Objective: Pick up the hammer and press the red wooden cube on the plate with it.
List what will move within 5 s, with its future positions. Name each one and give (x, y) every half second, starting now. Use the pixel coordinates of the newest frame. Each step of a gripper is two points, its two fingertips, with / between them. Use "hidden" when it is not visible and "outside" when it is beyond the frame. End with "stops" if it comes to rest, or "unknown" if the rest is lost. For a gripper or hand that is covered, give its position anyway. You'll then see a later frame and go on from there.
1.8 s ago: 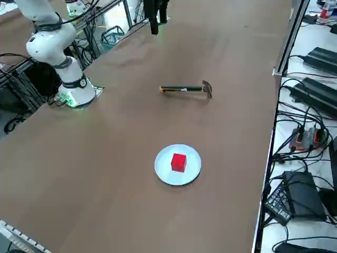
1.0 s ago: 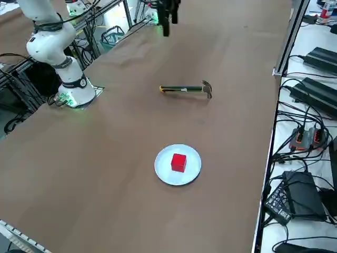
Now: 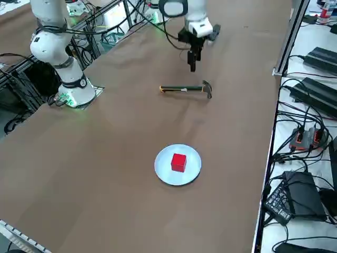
hammer with black and yellow handle: (189, 89) (189, 89) (189, 89) (189, 89) (191, 87) (184, 88) (170, 104) (156, 128) (157, 130) (159, 133) (159, 135)
gripper: (197, 72)/(202, 61) (197, 84)/(203, 73) (198, 93)/(204, 83) (198, 95)/(203, 87) (201, 93)/(203, 90) (200, 90)/(202, 87) (179, 115)/(182, 111) (166, 145)/(169, 141) (172, 153)/(174, 149) (170, 142)/(173, 138) (167, 149)/(170, 145)

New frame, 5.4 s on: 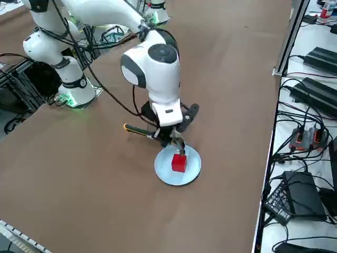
hammer with black and yellow handle: (158, 136) (160, 132) (162, 128) (166, 121) (177, 105) (187, 89) (192, 83) (191, 86) (189, 89) stops
gripper: (168, 145)/(171, 141) (166, 143)/(169, 139) (168, 149)/(171, 145) (179, 120)/(181, 117) (195, 90)/(196, 87) (203, 84)/(205, 81) (202, 90)/(203, 88) (200, 93)/(201, 91) (199, 94)/(201, 91) (199, 95)/(204, 86) (201, 81)/(207, 70)

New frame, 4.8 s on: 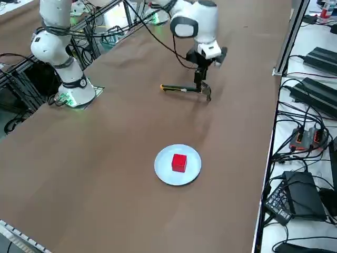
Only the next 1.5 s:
gripper: (202, 90)/(207, 80) (194, 68)/(200, 57) (174, 51)/(182, 39) (160, 42)/(170, 31)

